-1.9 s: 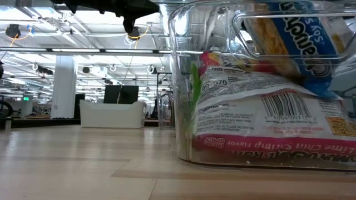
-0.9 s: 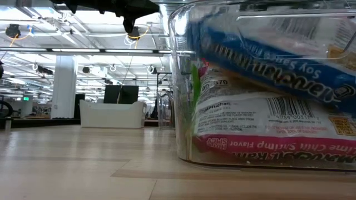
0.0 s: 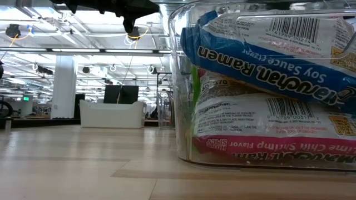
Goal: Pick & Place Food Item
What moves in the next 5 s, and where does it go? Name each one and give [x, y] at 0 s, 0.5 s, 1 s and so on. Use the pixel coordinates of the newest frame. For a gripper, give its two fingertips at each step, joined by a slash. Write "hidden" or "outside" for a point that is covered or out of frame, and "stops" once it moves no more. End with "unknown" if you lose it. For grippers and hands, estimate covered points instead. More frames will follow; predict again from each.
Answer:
robot's right gripper: outside [291, 31]/[290, 31] [325, 63]/[325, 63] [355, 82]/[355, 82] outside outside outside outside outside outside outside

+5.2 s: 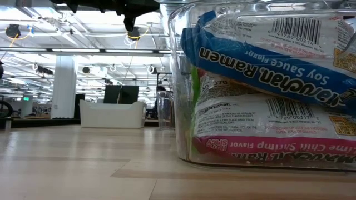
blue ramen packet: [278, 61] [278, 61] [267, 62] [258, 62] stops
clear plastic food bin: [278, 83] [278, 83] [270, 84] [263, 85] stops

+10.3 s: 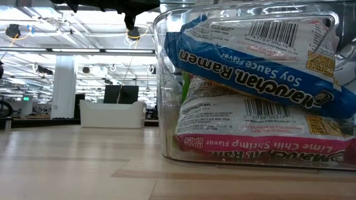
metal spoon: hidden hidden hidden hidden [198, 19] [191, 19] [183, 20] [182, 23] [185, 29] [187, 34] [188, 34]
robot's right gripper: [326, 59]/[326, 59] [276, 27]/[276, 28] [230, 15]/[230, 15] [211, 13]/[211, 13] [203, 25]/[203, 25] [193, 26]/[194, 26] [189, 30]/[190, 30] [186, 30]/[186, 30] [196, 43]/[196, 43] [198, 45]/[198, 44] [199, 43]/[199, 43]

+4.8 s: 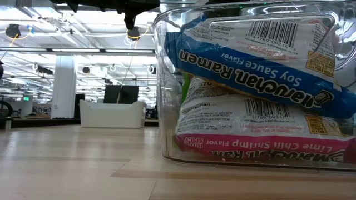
robot's left gripper: [160, 4]/[159, 4] [160, 4]/[159, 4] [160, 4]/[159, 4] [151, 32]/[151, 32] [156, 45]/[156, 45] [160, 38]/[160, 38] [163, 26]/[163, 26] [162, 32]/[163, 24] [166, 37]/[167, 25] [174, 43]/[175, 32] [176, 40]/[176, 30]
robot's right gripper: [198, 44]/[199, 44] [199, 44]/[199, 44] [202, 50]/[202, 50] [202, 48]/[202, 48] [204, 49]/[204, 49] [205, 51]/[205, 50] [207, 54]/[207, 54] stops

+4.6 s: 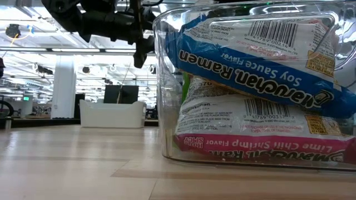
metal spoon: hidden hidden hidden hidden hidden hidden hidden [171, 36] [150, 49] [138, 57] [127, 72]
robot's left gripper: [175, 43]/[176, 32] [176, 39]/[177, 28] [176, 35]/[176, 30] [176, 34]/[176, 33] [176, 36]/[176, 36] [176, 36]/[176, 36] [170, 31]/[170, 31] [154, 21]/[154, 21] [136, 35]/[136, 35] [125, 39]/[125, 39] [117, 56]/[117, 56]
robot's right gripper: [206, 54]/[206, 54] [206, 54]/[206, 54] [206, 54]/[206, 54] [206, 55]/[207, 54] [208, 54]/[211, 50] [224, 54]/[226, 51] [235, 42]/[237, 40] [231, 35]/[231, 35] [224, 38]/[224, 38] [215, 40]/[215, 40] [213, 41]/[213, 41]

